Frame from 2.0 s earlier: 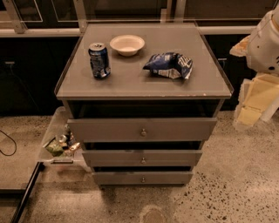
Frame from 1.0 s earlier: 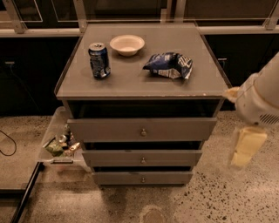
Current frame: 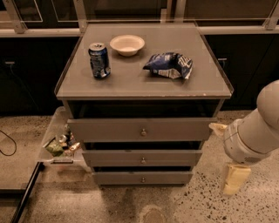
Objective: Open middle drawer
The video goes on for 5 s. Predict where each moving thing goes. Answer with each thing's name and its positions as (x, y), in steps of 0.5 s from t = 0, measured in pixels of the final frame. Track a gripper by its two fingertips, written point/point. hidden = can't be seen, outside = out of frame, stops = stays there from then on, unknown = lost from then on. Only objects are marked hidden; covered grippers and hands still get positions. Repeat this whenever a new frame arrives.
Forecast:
robot gripper: (209, 125)/(227, 195) (201, 131)/(215, 195) (194, 137)/(205, 195) (187, 143)/(197, 195) (185, 144)/(194, 195) (185, 146)/(191, 194) (184, 148)/(188, 194) (180, 147)/(184, 192) (176, 145)/(180, 189) (174, 143)/(179, 185) (173, 142)/(179, 183)

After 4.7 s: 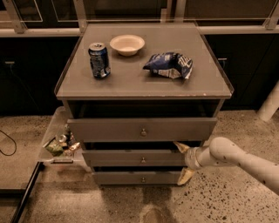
robot gripper: (174, 142)/(179, 184) (173, 141)/(179, 182) (173, 141)/(178, 181) (173, 142)/(177, 181) (172, 142)/(175, 177) (171, 143)/(172, 171) (170, 147)/(170, 166) (171, 149)/(171, 166) (171, 146)/(172, 174) (171, 147)/(172, 175) (171, 154)/(171, 173)

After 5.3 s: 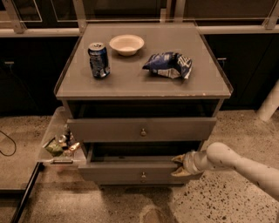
robot gripper: (171, 159)/(171, 174) (172, 158)/(171, 173) (172, 159)/(172, 174) (173, 162)/(172, 176) (173, 164)/(172, 178) (173, 165)/(173, 179) (173, 165)/(173, 179) (173, 164)/(173, 179) (174, 166)/(174, 181) stops

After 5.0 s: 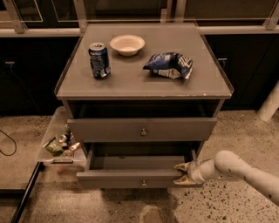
gray drawer with knob: (142, 166) (142, 167) (142, 167) (142, 168) (142, 168) (142, 168) (142, 169) (141, 172) (141, 175) stops
robot gripper: (174, 167)/(174, 182) (174, 169)/(174, 183) (175, 170)/(175, 185) (175, 171)/(175, 186) (176, 171)/(175, 186) (177, 170)/(177, 190) (180, 165)/(184, 202) (180, 174)/(182, 201) (180, 184)/(180, 199) stops

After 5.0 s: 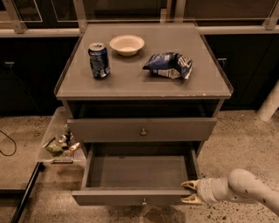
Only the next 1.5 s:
robot gripper: (181, 184)/(181, 200) (181, 183)/(184, 206) (182, 174)/(191, 218) (183, 167)/(194, 218)

